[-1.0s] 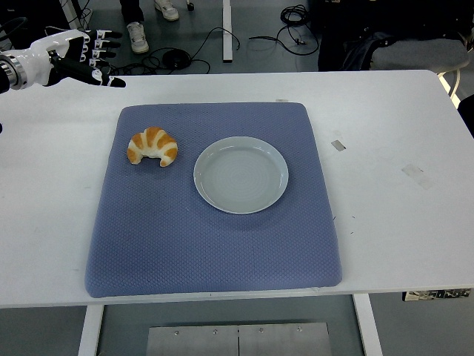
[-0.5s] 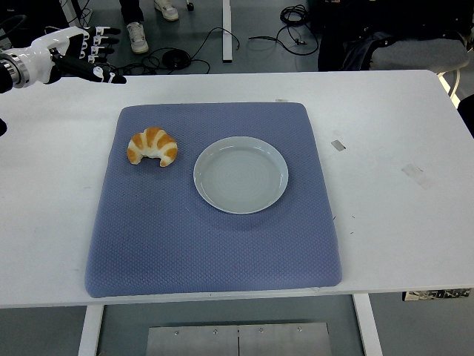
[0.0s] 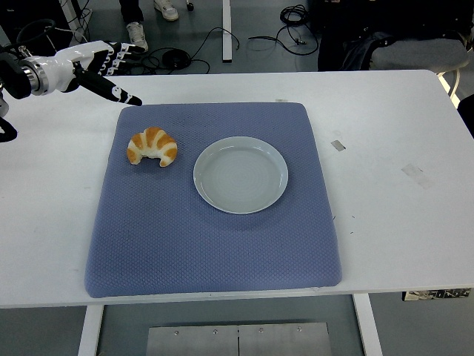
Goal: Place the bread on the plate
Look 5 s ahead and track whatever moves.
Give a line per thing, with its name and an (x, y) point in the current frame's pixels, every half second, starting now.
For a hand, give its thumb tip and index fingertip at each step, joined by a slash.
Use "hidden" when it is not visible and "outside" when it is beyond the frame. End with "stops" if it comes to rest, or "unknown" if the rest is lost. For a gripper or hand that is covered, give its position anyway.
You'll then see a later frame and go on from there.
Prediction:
striped croissant: (153, 146) (153, 146) (153, 146) (153, 146) (153, 146) (153, 146) (153, 146) (152, 149) (152, 151) (151, 145) (166, 129)
black and white robot hand: (141, 103)/(144, 50) (142, 134)/(156, 80) (150, 143)/(167, 90) (146, 155)/(169, 106) (141, 157)/(165, 115) (146, 157)/(170, 117) (149, 159)/(170, 123) (153, 158)/(171, 132) (154, 155)/(169, 138) (153, 149)/(166, 132) (168, 132)/(180, 114)

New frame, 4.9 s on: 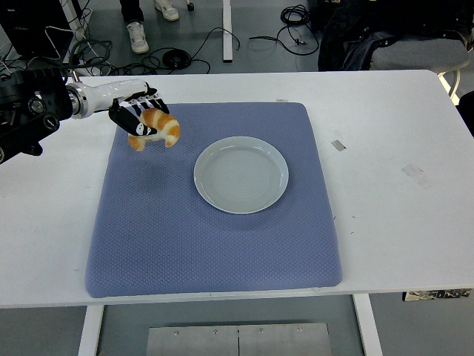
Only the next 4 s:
striped croissant: (155, 128) (200, 131) (222, 138) (234, 147) (232, 155) (235, 161) (237, 167) stops
black and white robot hand: (157, 131)/(169, 113) (203, 134)/(215, 116) (224, 142)/(239, 124) (236, 150)/(251, 133) (235, 159)/(251, 140) (233, 165)/(254, 134) (218, 149)/(239, 104) (187, 105)/(197, 55) (164, 88)/(167, 37)

